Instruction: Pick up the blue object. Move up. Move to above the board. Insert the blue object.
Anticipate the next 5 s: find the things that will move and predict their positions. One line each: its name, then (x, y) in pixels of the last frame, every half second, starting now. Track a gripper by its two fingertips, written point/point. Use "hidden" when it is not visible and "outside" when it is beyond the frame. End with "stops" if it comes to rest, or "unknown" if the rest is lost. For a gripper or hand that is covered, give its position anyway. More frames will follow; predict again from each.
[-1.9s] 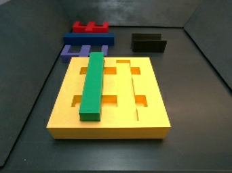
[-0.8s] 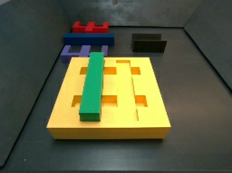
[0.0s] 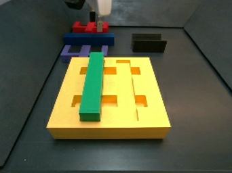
long blue rectangular bar: (89, 39) (89, 39) (89, 39) (89, 39) (89, 39) (89, 39) (89, 37) (87, 26) (83, 4) hidden hidden
robot gripper: (100, 31)/(92, 22) (95, 37)/(91, 28) (91, 41)/(89, 31) (87, 44)/(87, 34) (87, 43)/(87, 35) (88, 41)/(88, 36) (87, 39)/(88, 35) (85, 28)/(86, 23) (81, 5)/(82, 1) outside outside

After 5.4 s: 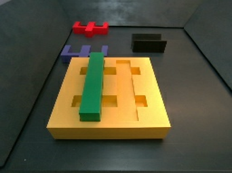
long blue rectangular bar: hidden hidden hidden hidden hidden (129, 28) (129, 54) (129, 75) (127, 81) (126, 84) (126, 85)
robot gripper: outside outside outside outside outside (142, 30)/(116, 30) (141, 55)/(117, 55) (139, 75)/(118, 76) (137, 80)/(116, 81) (136, 83)/(115, 83) (136, 85)/(115, 85)

